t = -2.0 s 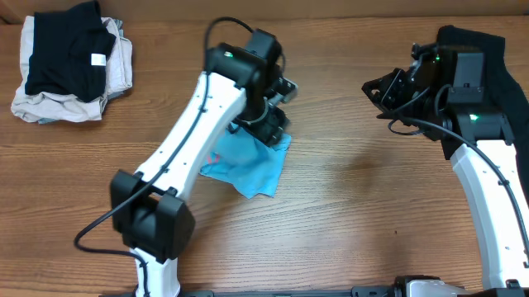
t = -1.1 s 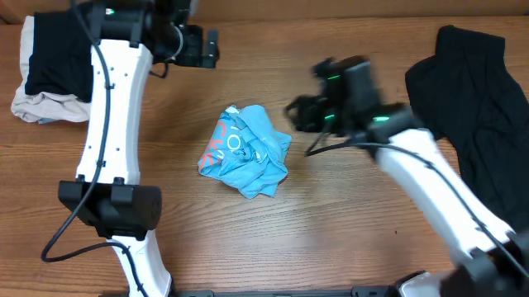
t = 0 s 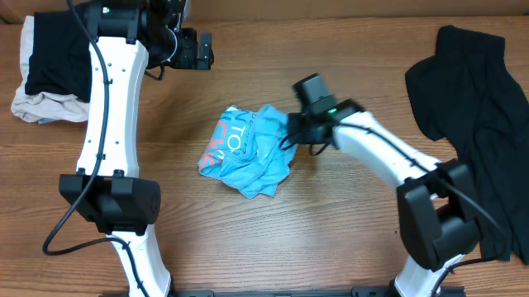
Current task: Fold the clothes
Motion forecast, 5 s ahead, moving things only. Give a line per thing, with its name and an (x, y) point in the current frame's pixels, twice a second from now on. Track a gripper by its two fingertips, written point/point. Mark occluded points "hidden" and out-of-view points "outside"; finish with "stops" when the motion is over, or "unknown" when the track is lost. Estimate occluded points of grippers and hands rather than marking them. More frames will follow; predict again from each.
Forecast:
light blue printed T-shirt: (248, 151) (248, 152) (248, 153) (248, 153) (254, 153) (262, 154) (266, 156) stops
robot's left gripper: (171, 60)/(213, 59) (170, 61)/(211, 60) (168, 59)/(210, 59) (168, 59)/(210, 59) (168, 60)/(210, 60) (164, 60)/(207, 61) (156, 60)/(199, 60) stops
robot's right gripper: (296, 132)/(298, 132) (290, 128)/(307, 131) (248, 127)/(269, 124) (260, 134)/(272, 132) (277, 134)/(278, 134) (294, 142)/(312, 144) (239, 156)/(261, 151) (243, 162)/(261, 158) (250, 159)/(252, 158) (274, 181)/(274, 181) (294, 207)/(295, 207)

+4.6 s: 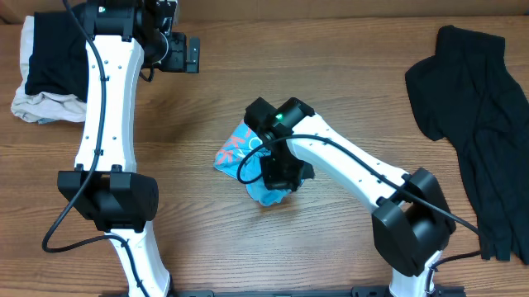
light blue printed T-shirt: (261, 159) (265, 159) (269, 158) (270, 158) (272, 157) (274, 157) (275, 158) (275, 158) (275, 158) (261, 140) (251, 129)
robot's left gripper: (154, 64)/(197, 64) (154, 62)/(197, 63) (154, 62)/(197, 63) (154, 62)/(197, 63) (154, 63)/(197, 63) (157, 63)/(199, 64) (197, 86)/(235, 95) (227, 147)/(260, 158) (217, 157)/(252, 165) (211, 111)/(244, 125) (209, 77)/(240, 101)
robot's right gripper: (284, 189)/(284, 189) (294, 207)/(294, 207) (278, 136)/(303, 135) (286, 136)/(304, 134) (313, 134)/(313, 134) (312, 144)/(339, 145) (314, 105)/(349, 109) (353, 95)/(390, 105) stops

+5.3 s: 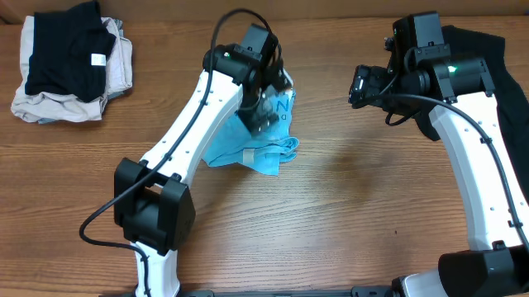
light blue printed T-shirt: (251, 129) (252, 128) (252, 126) (246, 120) (232, 116) (200, 50) (70, 47) (35, 59) (48, 52) (69, 48) (74, 49)
robot's left gripper: (240, 97)/(262, 130) (246, 127)/(261, 159) (248, 133)/(261, 163) (248, 138)/(249, 139) (233, 119)/(235, 120) (185, 40)/(188, 41) (52, 41)/(55, 40) (14, 48)/(16, 46) (38, 39)/(40, 37) (75, 31)/(90, 17) (68, 24)/(108, 10)

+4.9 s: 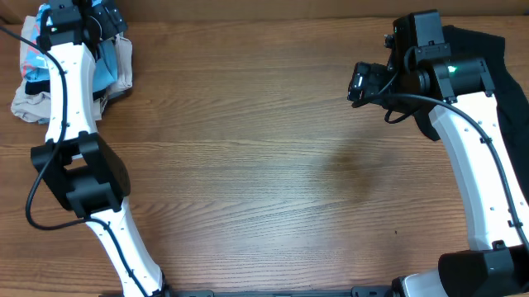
robot's left gripper: (76, 32)/(113, 15) (21, 6)/outside (61, 54)/(98, 44) (39, 39)/(83, 29) outside outside stops
robot's right gripper: (351, 89)/(391, 98) (346, 93)/(385, 102) (345, 95)/(384, 104) (351, 79)/(395, 88) (426, 80)/(488, 90) (430, 89)/(493, 99) (425, 86)/(480, 96) (398, 145)/(437, 149) (391, 161)/(423, 169) (382, 166)/(422, 168) (382, 166)/(422, 168)

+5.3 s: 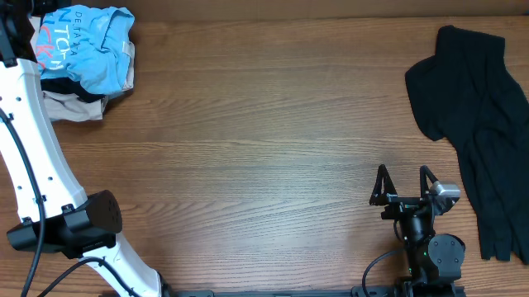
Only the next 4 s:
robot's left gripper: outside (93, 24)/(148, 25) (127, 120)/(178, 125) (138, 161)/(186, 165) (136, 170)/(183, 172) (140, 173)/(186, 176) stops

